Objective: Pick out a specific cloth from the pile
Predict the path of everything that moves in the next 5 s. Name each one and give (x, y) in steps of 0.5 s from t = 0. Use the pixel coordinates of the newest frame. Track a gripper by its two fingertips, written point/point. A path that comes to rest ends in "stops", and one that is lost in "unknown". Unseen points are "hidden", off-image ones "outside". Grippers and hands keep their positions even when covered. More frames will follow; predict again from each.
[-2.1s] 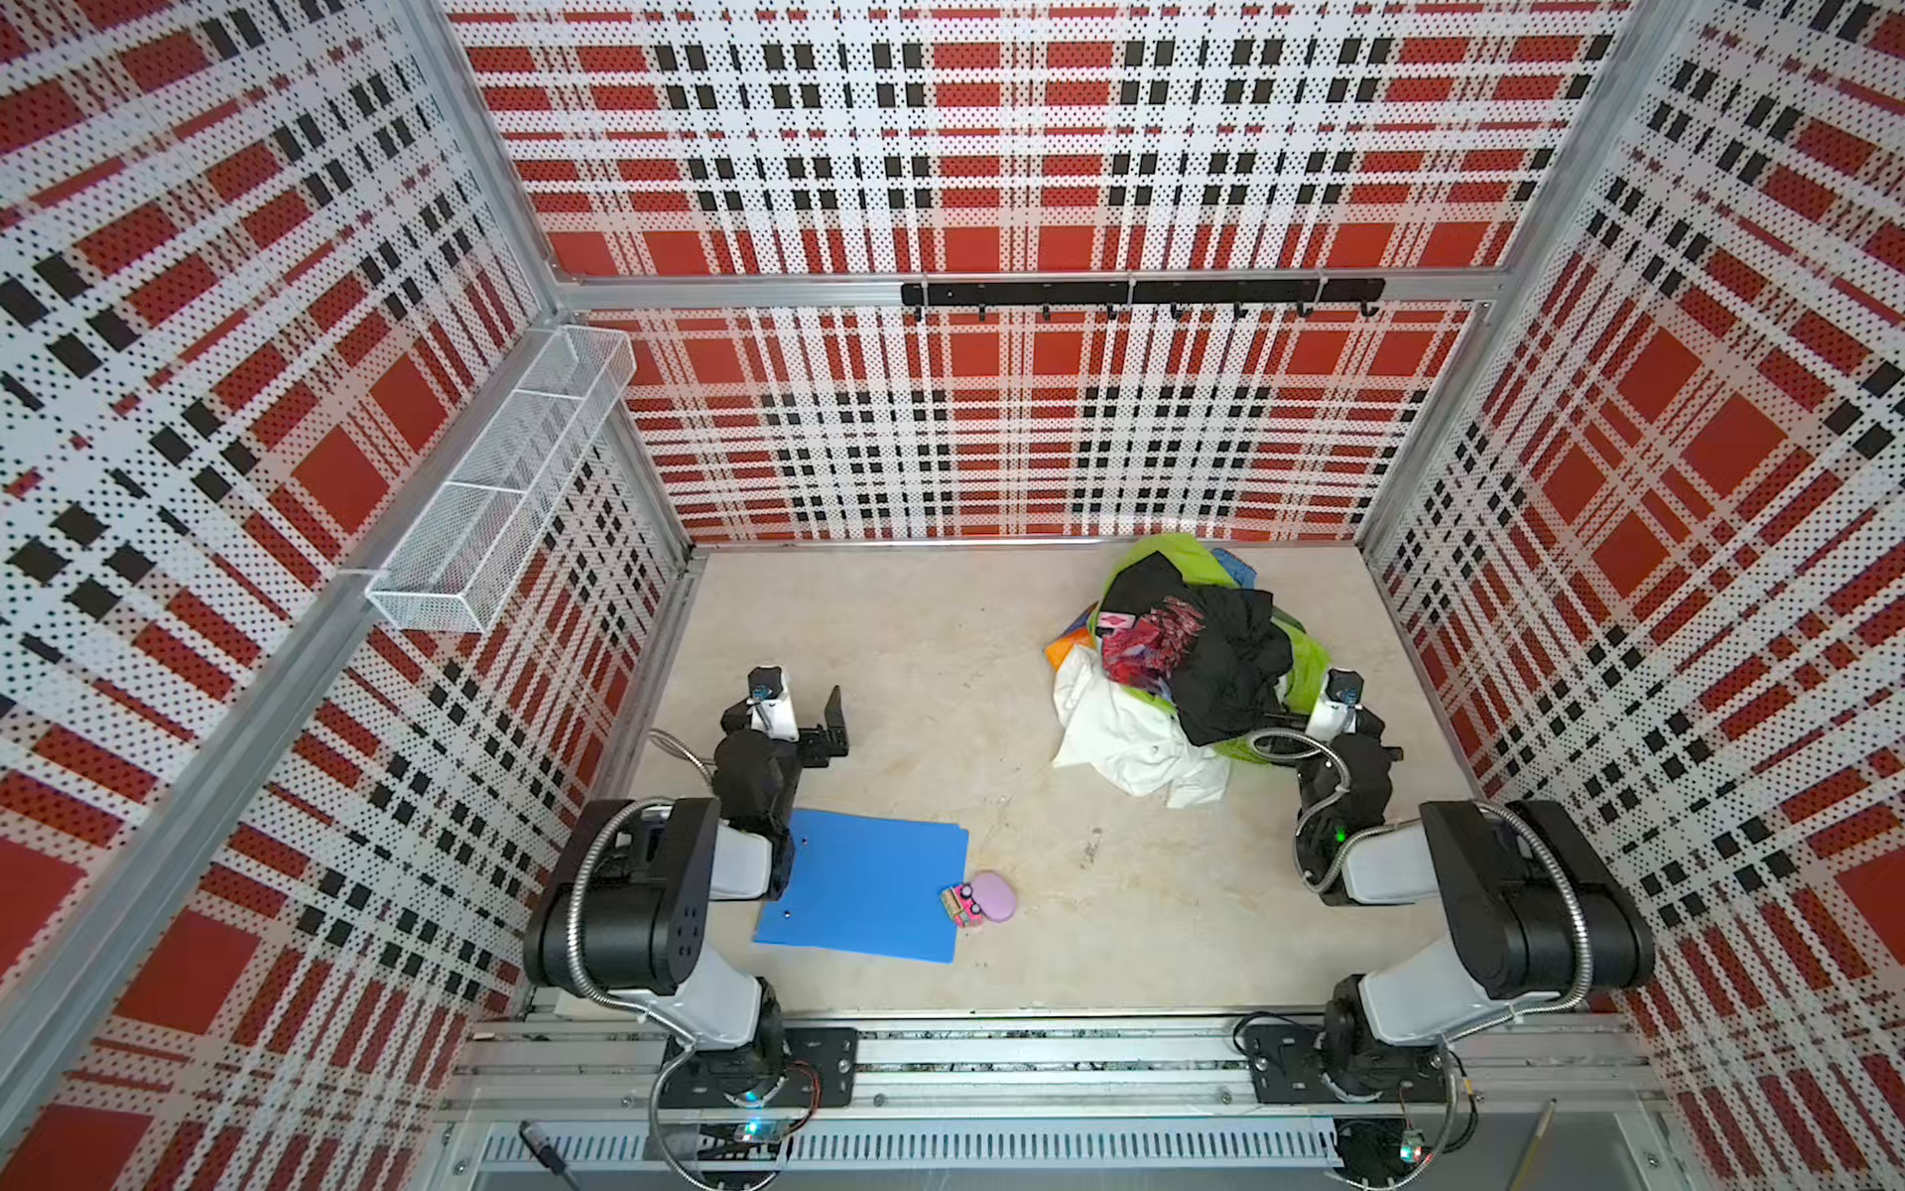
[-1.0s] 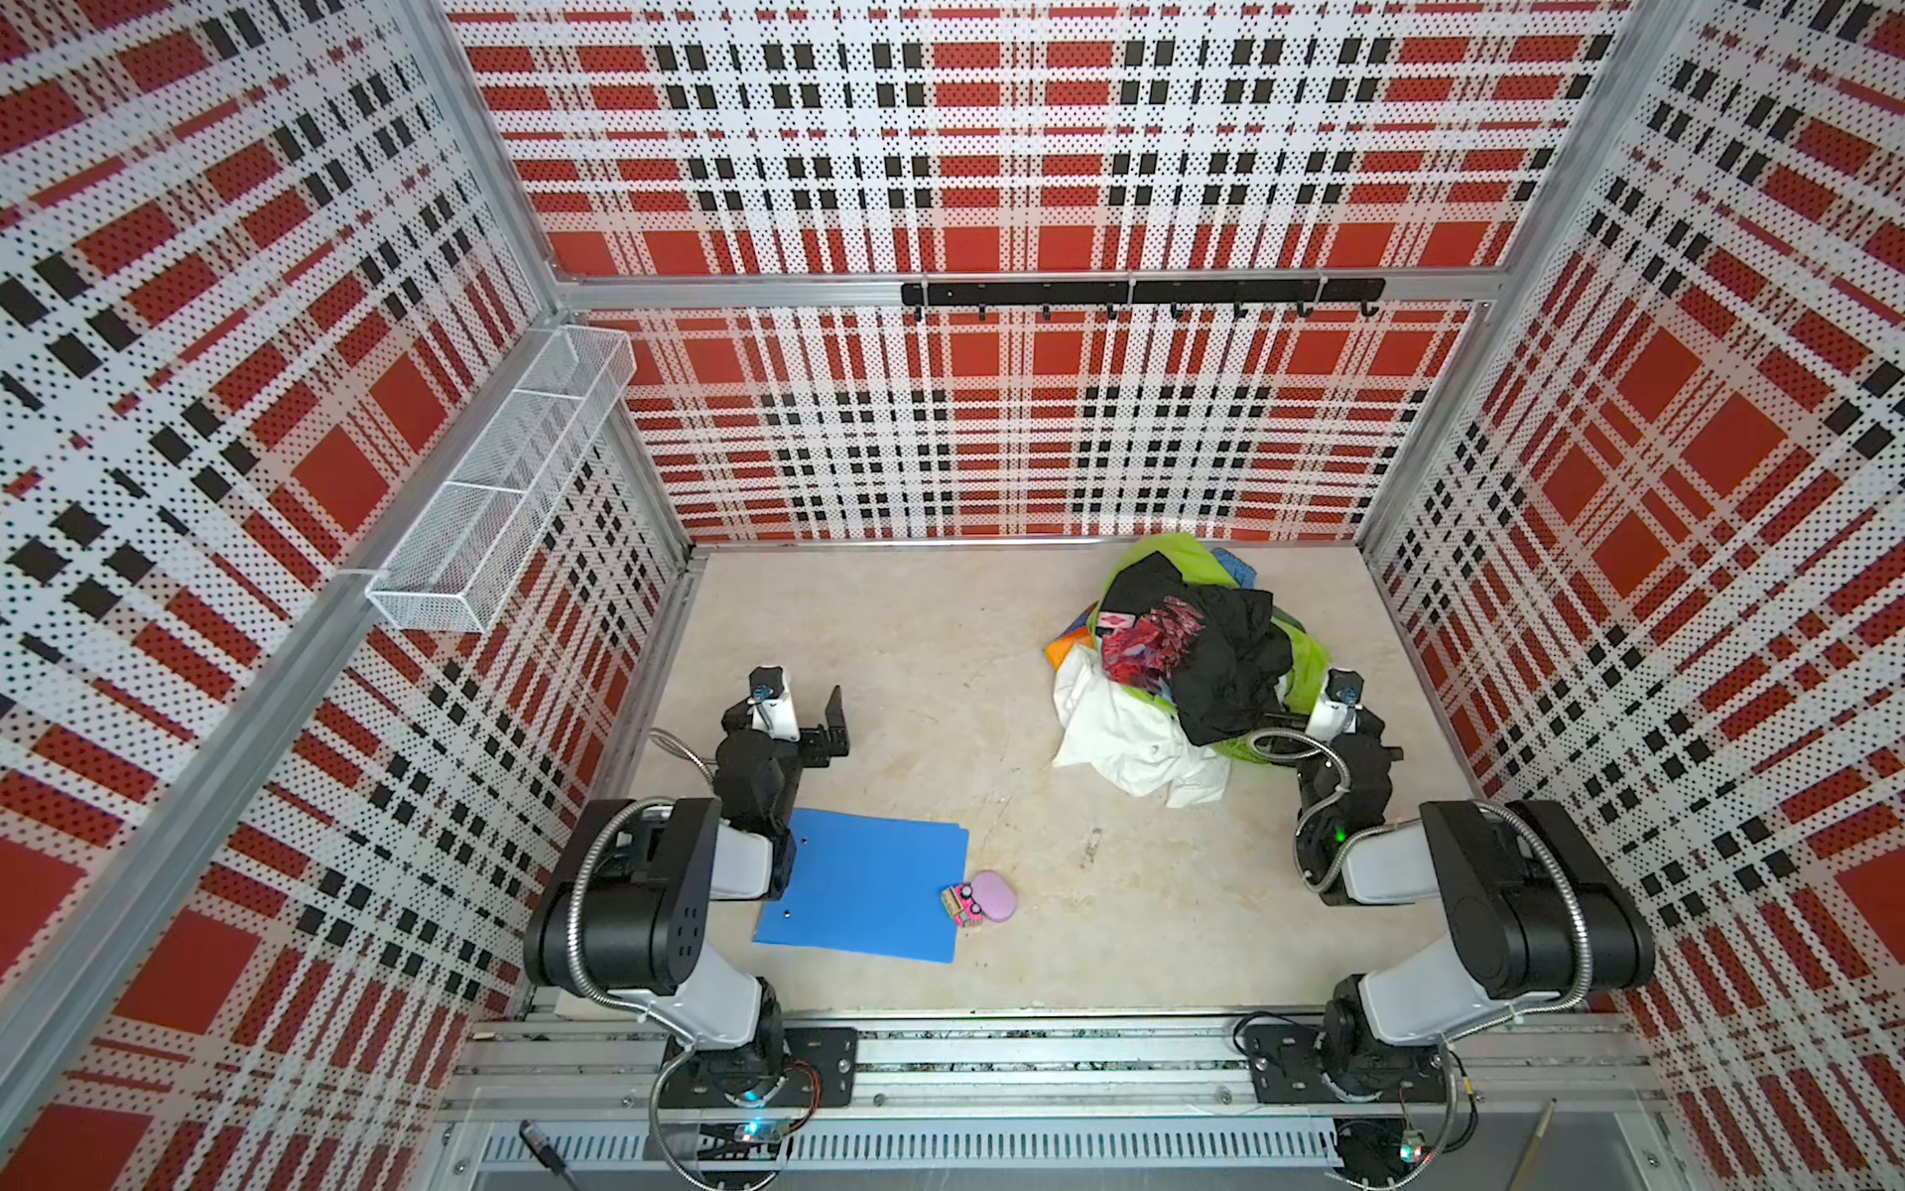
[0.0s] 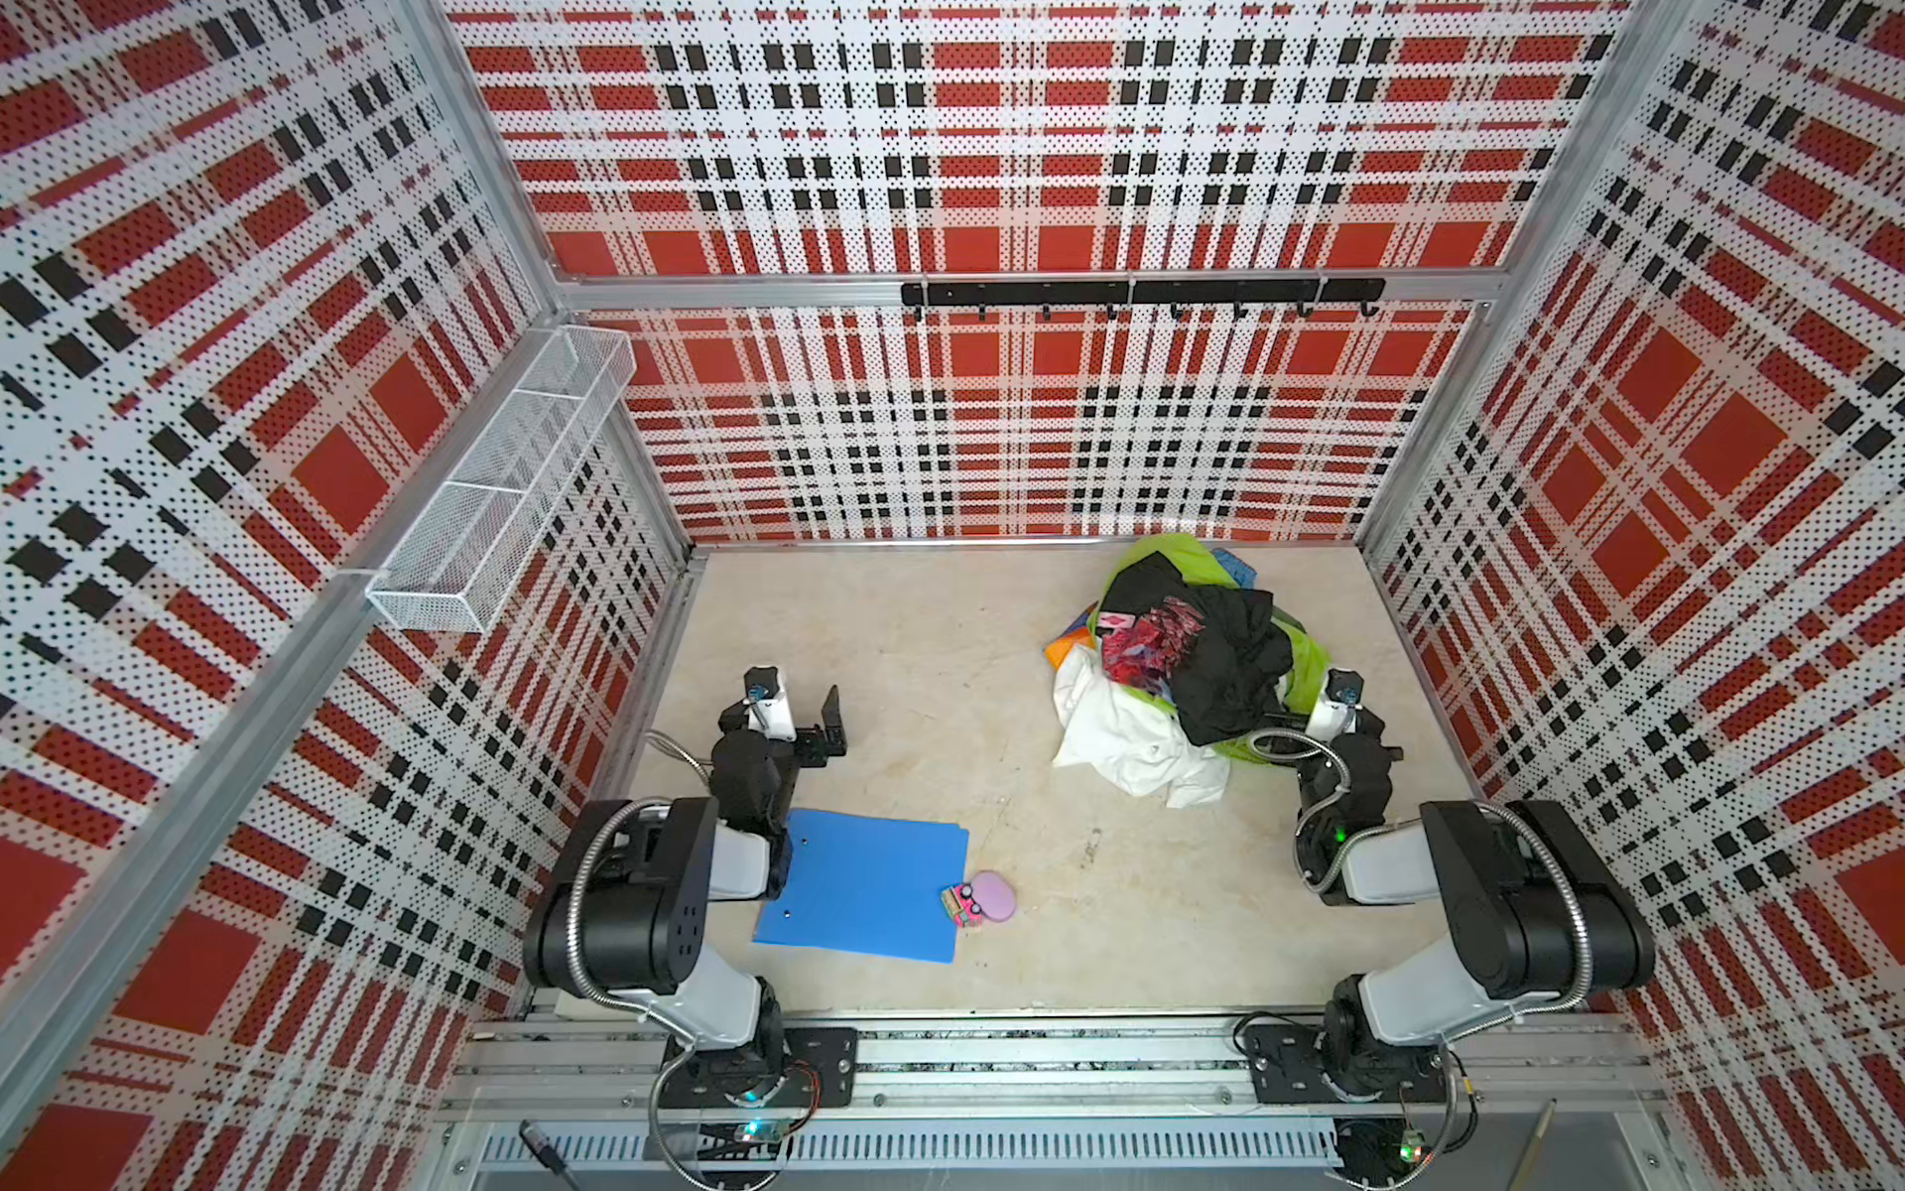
black cloth: (1211, 643) (1211, 643) (1211, 643) (1211, 643) (1211, 646) (1214, 628) stops
left gripper: (747, 688)/(833, 685) (745, 665)/(835, 658) (776, 626)/(864, 619) (878, 593)/(945, 602) (906, 589)/(969, 606) (907, 588)/(969, 606) (907, 589)/(970, 606) (911, 593)/(974, 608) (911, 593)/(976, 610) (926, 595)/(985, 622) (928, 598)/(988, 625)
right gripper: (1274, 697)/(1357, 694) (1284, 688)/(1372, 689) (1283, 658)/(1371, 659) (1258, 623)/(1325, 616) (1236, 643)/(1268, 624) (1231, 617)/(1247, 601) (1247, 590)/(1257, 574) (1228, 623)/(1249, 600) (1194, 661)/(1238, 634) (1140, 724)/(1179, 700) (1140, 746)/(1173, 722)

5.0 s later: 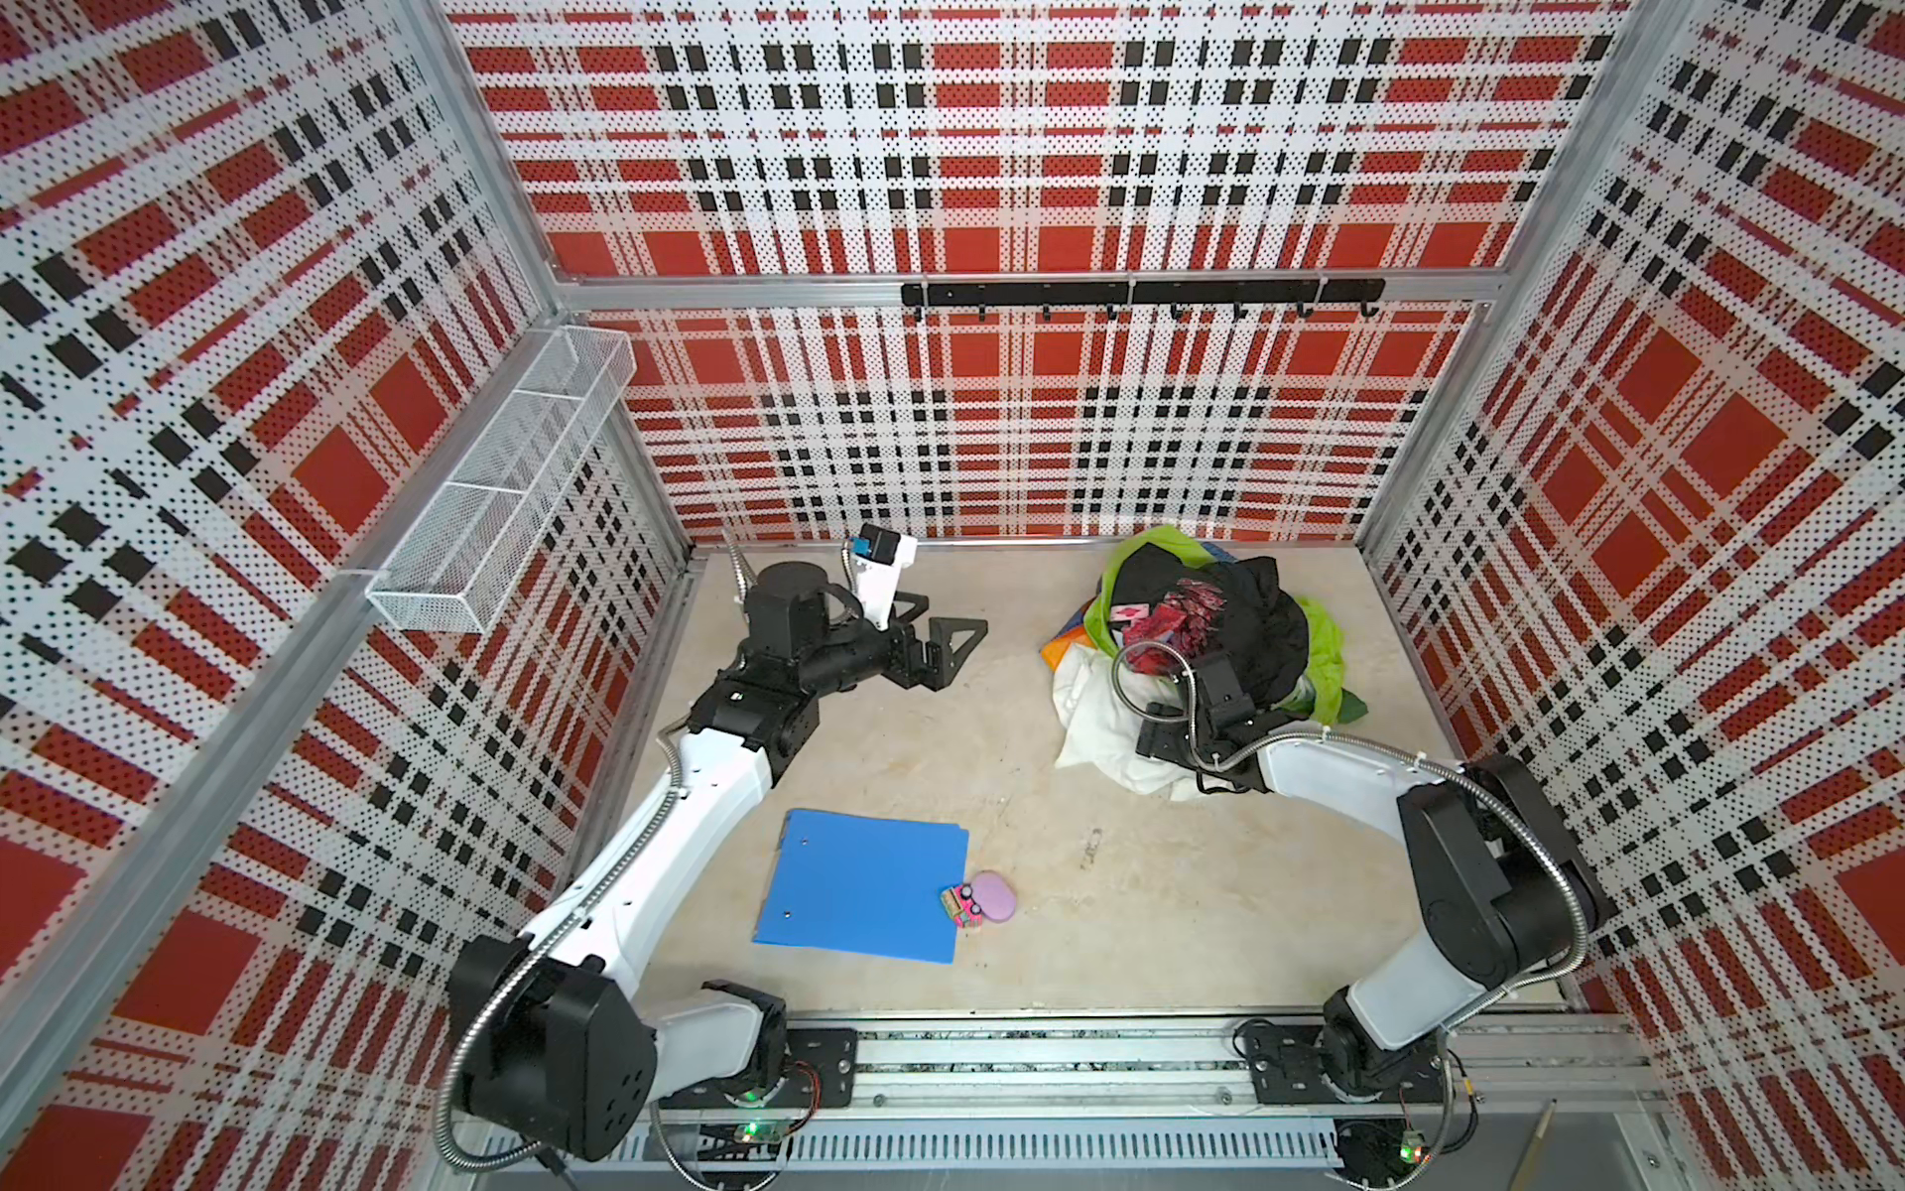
white cloth: (1146, 721) (1141, 723) (1135, 721) (1118, 710) (1101, 698) (1081, 700) (1081, 676) (1104, 652) (1107, 607) (1060, 560) (988, 549)
black cloth: (1226, 619) (1226, 619) (1229, 617) (1232, 615) (1232, 611) (1232, 610) (1235, 613) (1232, 631) (1222, 656) (1203, 663) (1186, 671)
red patterned cloth: (1164, 622) (1164, 620) (1164, 614) (1168, 606) (1172, 594) (1170, 587) (1173, 581) (1194, 587) (1198, 617) (1169, 634) (1138, 650)
lime green cloth: (1217, 637) (1217, 637) (1217, 637) (1216, 638) (1212, 640) (1205, 655) (1200, 679) (1211, 694) (1205, 709) (1198, 711) (1181, 702)
left gripper: (929, 598)/(988, 625) (929, 598)/(988, 625) (931, 598)/(991, 625) (931, 598)/(990, 625) (929, 598)/(989, 625) (929, 598)/(988, 625) (929, 598)/(988, 625) (929, 598)/(988, 625) (921, 599)/(980, 623) (845, 614)/(905, 632) (810, 626)/(875, 644)
right gripper: (1140, 747)/(1173, 724) (1151, 754)/(1171, 737) (1150, 744)/(1160, 734) (1148, 708)/(1157, 699) (1154, 669)/(1163, 660) (1152, 652)/(1161, 643) (1146, 598)/(1155, 593) (1143, 539)/(1152, 533) (1136, 460)/(1145, 454) (1082, 394)/(1089, 386) (992, 377)/(998, 368)

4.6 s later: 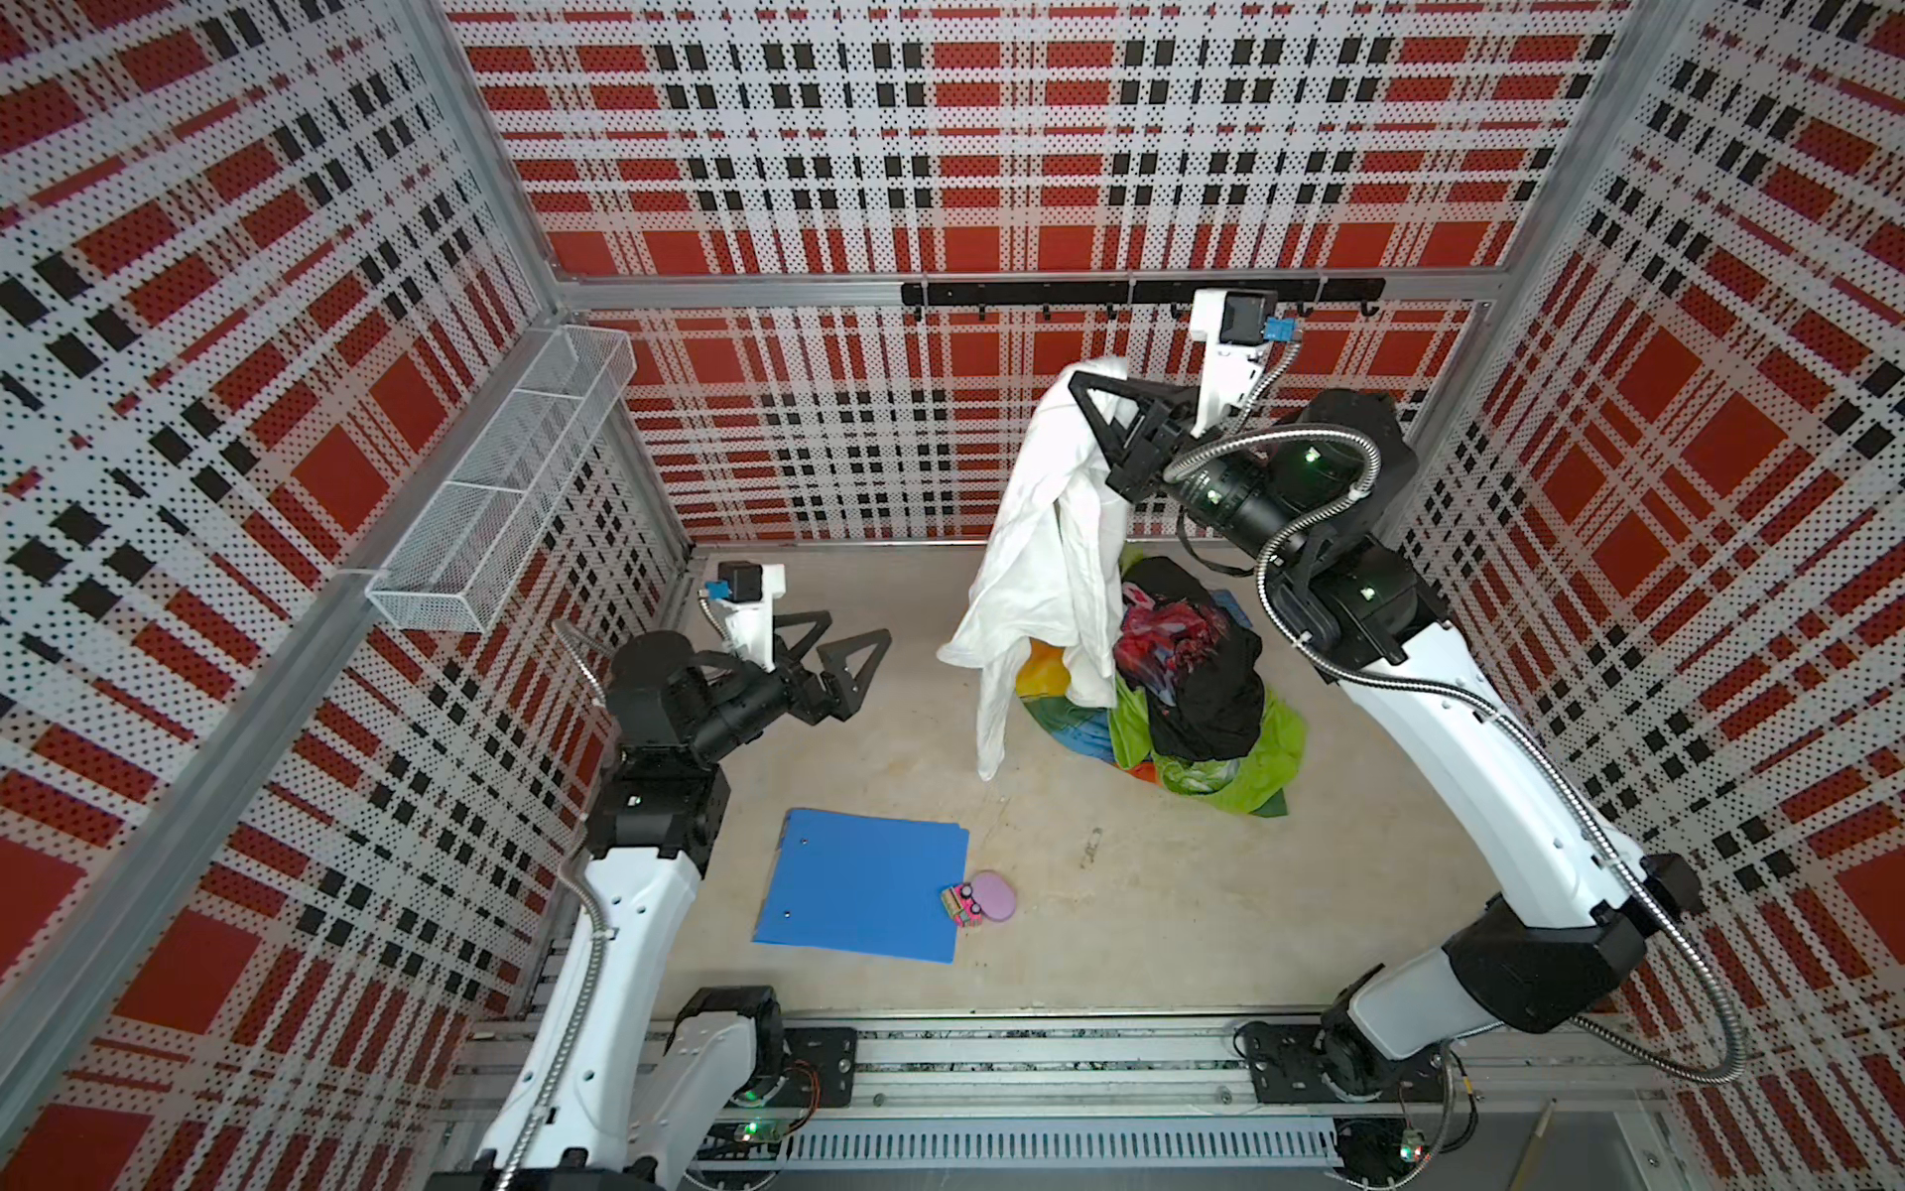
white cloth: (1051, 551) (972, 549) (907, 556) (947, 593) (967, 620) (945, 636) (904, 637) (822, 584) (771, 544) (827, 600) (865, 669)
red patterned cloth: (1164, 637) (1131, 653) (1107, 664) stops
lime green cloth: (1197, 712) (1178, 700) (1163, 691) stops
left gripper: (830, 616)/(890, 634) (805, 628)/(871, 646) (803, 637)/(870, 658) (886, 631)/(950, 661) (909, 616)/(946, 633) (869, 569)/(883, 575) (785, 467)/(802, 481) (679, 324)/(701, 344) (649, 253)/(675, 273) (729, 365)/(746, 383) (796, 524)/(810, 542)
right gripper: (1072, 381)/(1077, 372) (972, 376)/(978, 367) (903, 366)/(910, 357) (924, 381)/(933, 372) (957, 418)/(966, 409) (970, 476)/(980, 467) (977, 554)/(1003, 544) (1032, 618)/(1077, 598) (1072, 669)/(1120, 638) (1083, 685)/(1134, 654) (1083, 690)/(1134, 659)

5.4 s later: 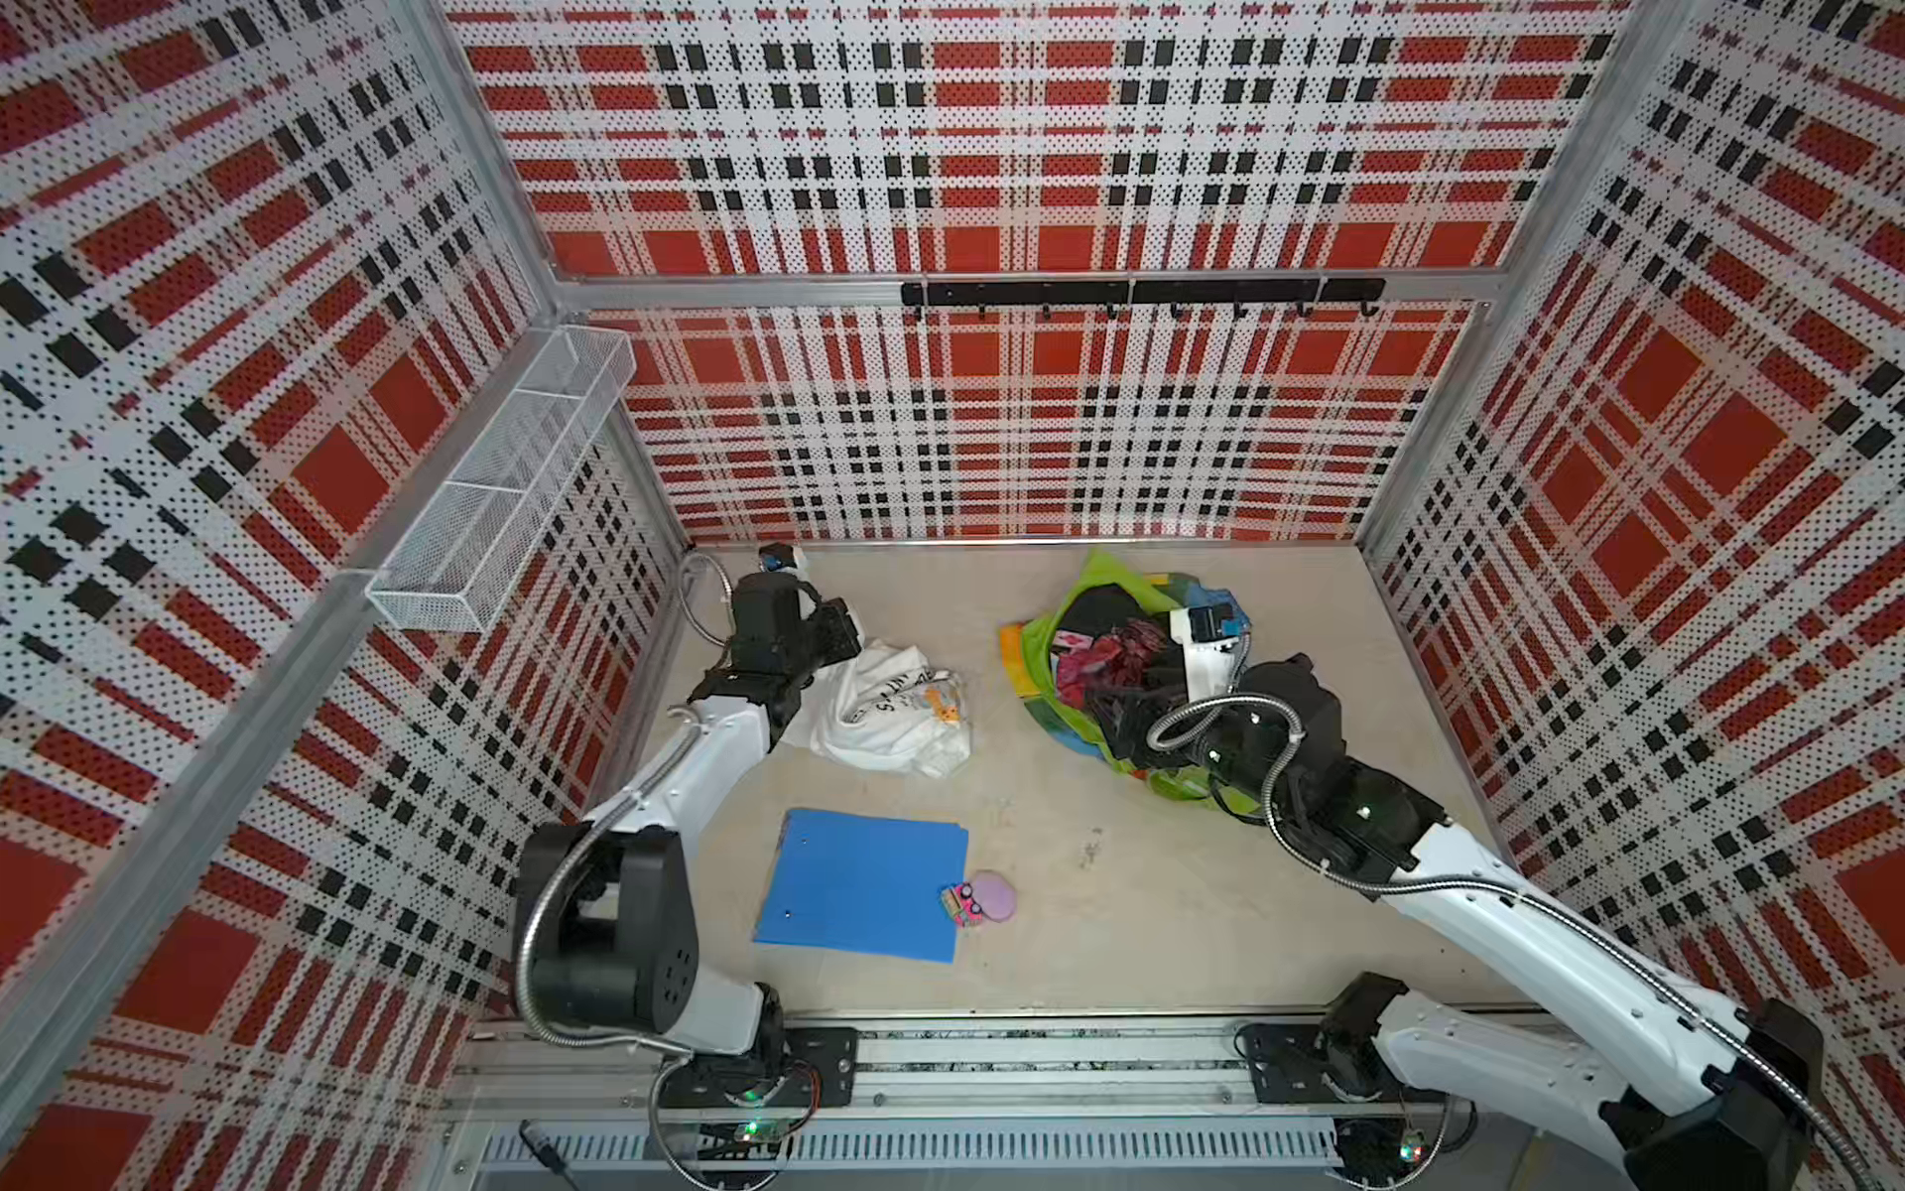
left gripper: (845, 622)/(857, 640) (855, 613)/(867, 631) (850, 593)/(864, 615) (852, 594)/(870, 624) (882, 642)/(902, 674) (889, 649)/(916, 679) (879, 633)/(921, 650) (870, 617)/(925, 621) (764, 700)/(834, 694) (756, 708)/(839, 702) (759, 693)/(842, 689)
right gripper: (1083, 697)/(1134, 664) (1083, 697)/(1134, 664) (1083, 697)/(1134, 664) (1085, 697)/(1135, 664) (1088, 697)/(1139, 664) (1101, 696)/(1153, 664) (1114, 695)/(1170, 666) (1127, 694)/(1186, 667) (1198, 694)/(1268, 675) (1266, 699)/(1355, 704) (1281, 691)/(1369, 695)

